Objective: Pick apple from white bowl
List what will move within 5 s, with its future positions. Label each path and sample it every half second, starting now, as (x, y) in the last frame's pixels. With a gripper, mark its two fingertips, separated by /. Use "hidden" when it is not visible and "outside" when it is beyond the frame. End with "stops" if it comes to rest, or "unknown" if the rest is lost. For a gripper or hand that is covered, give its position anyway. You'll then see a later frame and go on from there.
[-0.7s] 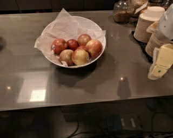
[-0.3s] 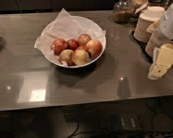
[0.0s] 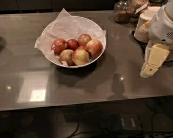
robot gripper with cream fingers: (142, 75)/(139, 29) (128, 70)/(123, 27) (121, 68)/(114, 26) (116, 67)/(110, 26) (108, 63)/(104, 31) (103, 56)/(100, 33) (99, 55)/(97, 33) (95, 56)/(93, 32) (93, 56)/(90, 34) (91, 56)/(88, 39) (91, 57)/(88, 42)

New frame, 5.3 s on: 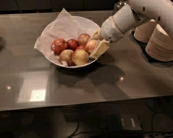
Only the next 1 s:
large red-yellow apple: (93, 48) (94, 42) (95, 32)
robot gripper with cream fingers: (91, 57)/(88, 42) (91, 52)/(87, 36) (92, 43)/(88, 25)

